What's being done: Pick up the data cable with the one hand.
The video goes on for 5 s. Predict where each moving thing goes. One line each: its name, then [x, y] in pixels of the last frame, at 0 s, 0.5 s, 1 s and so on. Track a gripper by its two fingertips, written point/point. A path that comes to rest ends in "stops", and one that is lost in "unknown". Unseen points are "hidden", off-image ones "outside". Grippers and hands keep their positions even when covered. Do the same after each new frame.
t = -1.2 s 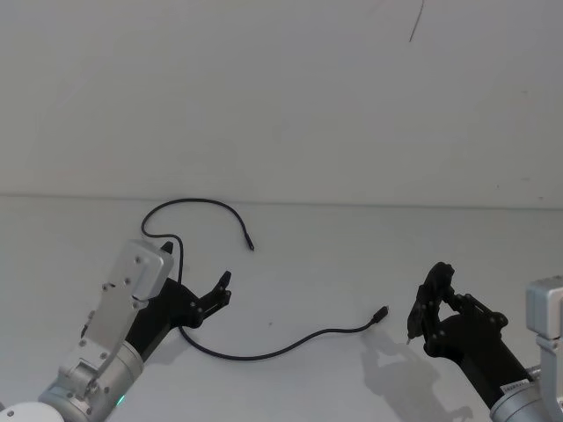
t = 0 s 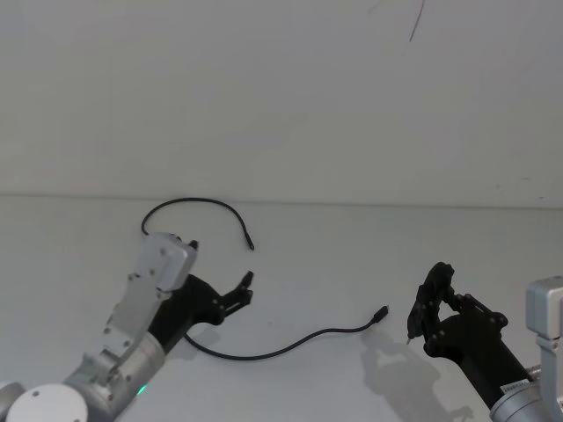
black data cable: [229, 281] [229, 281] [229, 281] [229, 281] [229, 281] [229, 281] [229, 281] [229, 281] [228, 280] [223, 274] [213, 271]
robot's left gripper: [198, 241]/[250, 273] [256, 254]/[301, 290] [275, 275]/[314, 315] [281, 283]/[316, 324] [294, 293]/[325, 334] [304, 299]/[335, 341] [312, 303]/[341, 346] [323, 310]/[342, 338] [329, 321]/[335, 328] [328, 312]/[330, 315] [303, 288]/[306, 291]

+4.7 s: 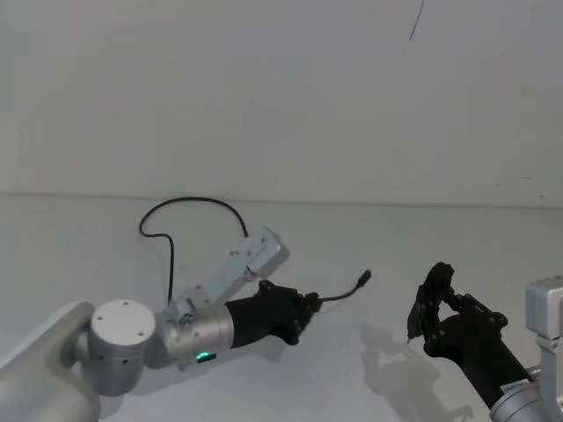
black data cable: [221, 270] [208, 271] [195, 273] [194, 282] [200, 287] stops
black electric screwdriver: [428, 299] [428, 299] [428, 299] [428, 299] [428, 299] [418, 276] [407, 266] [395, 256] [386, 256] [380, 257] [377, 257]
robot's left gripper: [321, 298]/[323, 301] [290, 288]/[292, 291] [267, 308]/[269, 311] [267, 322]/[269, 326] [275, 328]/[277, 332] [278, 330]/[280, 334] stops
robot's right gripper: [424, 293]/[440, 288] [424, 293]/[440, 288] [424, 293]/[440, 288] [424, 293]/[440, 288] [424, 292]/[440, 288] [415, 270]/[432, 266] [398, 250]/[414, 248] [391, 246]/[407, 243] [383, 248]/[398, 245] [375, 250]/[391, 247] [373, 250]/[389, 247]

